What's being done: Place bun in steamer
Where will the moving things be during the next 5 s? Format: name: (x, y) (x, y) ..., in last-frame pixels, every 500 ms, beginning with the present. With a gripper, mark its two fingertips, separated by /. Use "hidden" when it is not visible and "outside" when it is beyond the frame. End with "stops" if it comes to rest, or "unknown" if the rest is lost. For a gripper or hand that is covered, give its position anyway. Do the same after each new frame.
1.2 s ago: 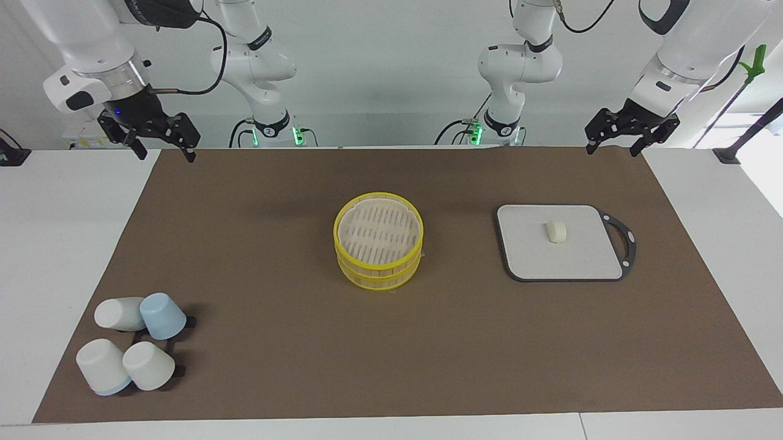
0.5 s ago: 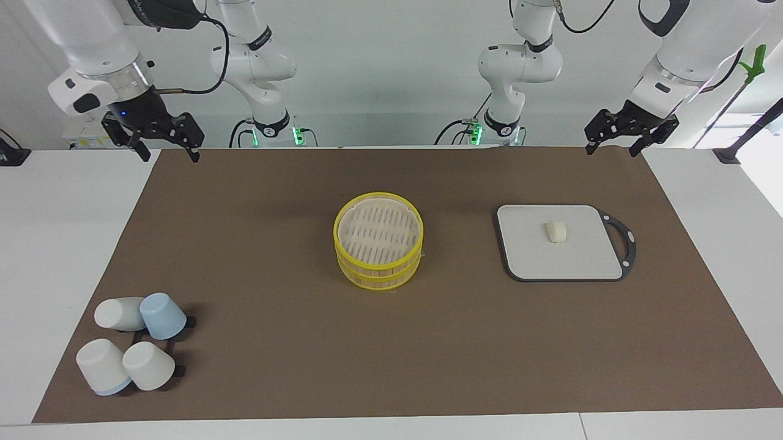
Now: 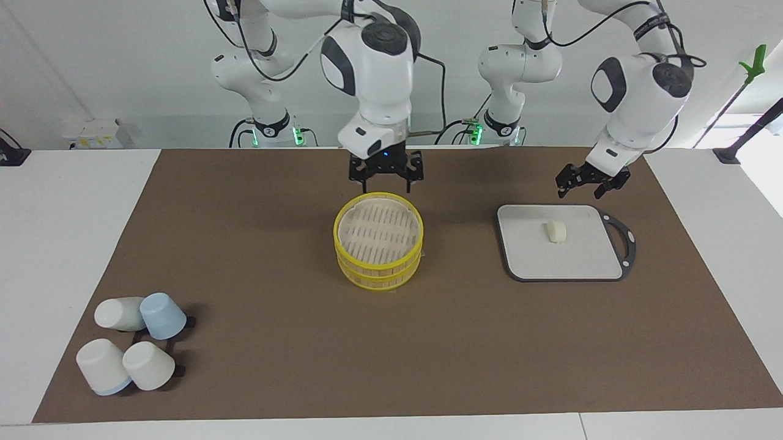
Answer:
yellow-rimmed steamer lid: (378, 233) (378, 233) (378, 233) (351, 223) (272, 210) (177, 202) (178, 205) (200, 209) (304, 214) (373, 222) (381, 232)
small white bun: (557, 231) (557, 231) (557, 231) (561, 230) (521, 229) (434, 232) (387, 241) (387, 243) hidden hidden hidden
robot's left gripper: (563, 196)/(597, 196) (547, 230)/(578, 232) (548, 234)/(572, 235) (550, 234)/(563, 234) (547, 229)/(561, 227) (407, 232)/(421, 229) (379, 247)/(393, 244) (382, 241)/(412, 232) (511, 191)/(544, 182) (576, 163)/(615, 161) (584, 153)/(624, 152)
robot's right gripper: (362, 190)/(402, 190) (408, 227)/(443, 228) (413, 232)/(433, 232) (411, 226)/(414, 225) (312, 189)/(316, 189) (224, 185)/(228, 184) (232, 189)/(236, 188) (235, 192)/(239, 191) (371, 195)/(374, 194) (421, 230)/(424, 230) (420, 233)/(423, 233)

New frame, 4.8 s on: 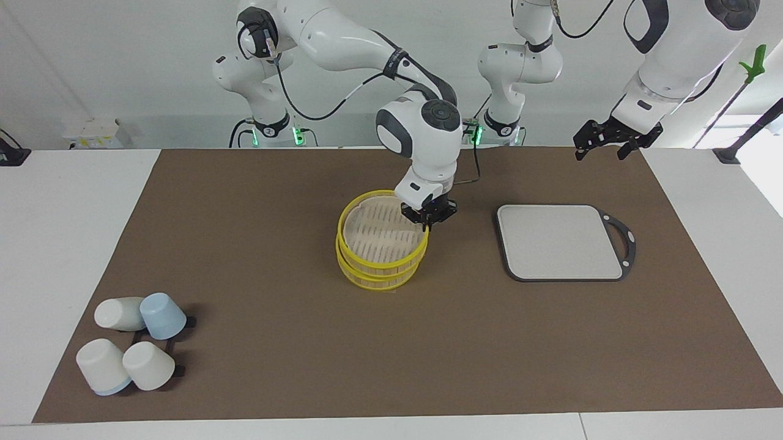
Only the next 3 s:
robot's left gripper: (580, 157)/(620, 156) (590, 150)/(629, 149) (591, 154)/(631, 153) (595, 155)/(635, 154) (595, 160)/(636, 160) stops
robot's right gripper: (425, 230)/(427, 230) (419, 234)/(422, 234) (412, 234)/(427, 234) (337, 209)/(378, 209) (247, 152)/(291, 153) (205, 165)/(250, 164) (191, 166)/(236, 167)

